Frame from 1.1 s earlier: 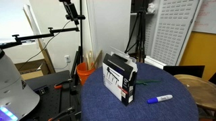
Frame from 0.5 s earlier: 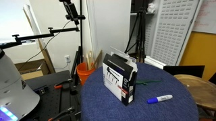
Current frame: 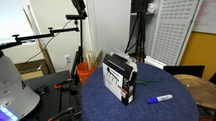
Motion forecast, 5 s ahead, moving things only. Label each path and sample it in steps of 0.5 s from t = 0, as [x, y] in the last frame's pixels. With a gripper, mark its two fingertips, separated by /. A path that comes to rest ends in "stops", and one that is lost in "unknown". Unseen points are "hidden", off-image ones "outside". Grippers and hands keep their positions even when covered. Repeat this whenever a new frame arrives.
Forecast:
gripper: [86, 17]/[81, 14] outside outside [169, 3]/[147, 2] [183, 28]/[162, 23] [180, 52]/[162, 43] [177, 72]/[160, 59] [176, 83]/[158, 69] [175, 94]/[159, 79] [173, 99]/[158, 85] [170, 102]/[158, 90]

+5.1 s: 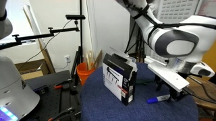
blue-capped marker: [160, 99] [160, 99] [168, 83] [177, 66] [164, 45] [146, 39] [145, 41] [142, 47] [137, 54] [132, 61] hidden
gripper: [169, 101]/[158, 91] [164, 100]/[162, 97] [171, 95]/[168, 92] [183, 68]/[180, 67] [169, 41]/[165, 41] [146, 35]/[144, 35] [148, 39]/[146, 38] [141, 40]/[140, 40] [136, 44]/[134, 44] [135, 49]/[132, 48] [137, 49]/[129, 48]

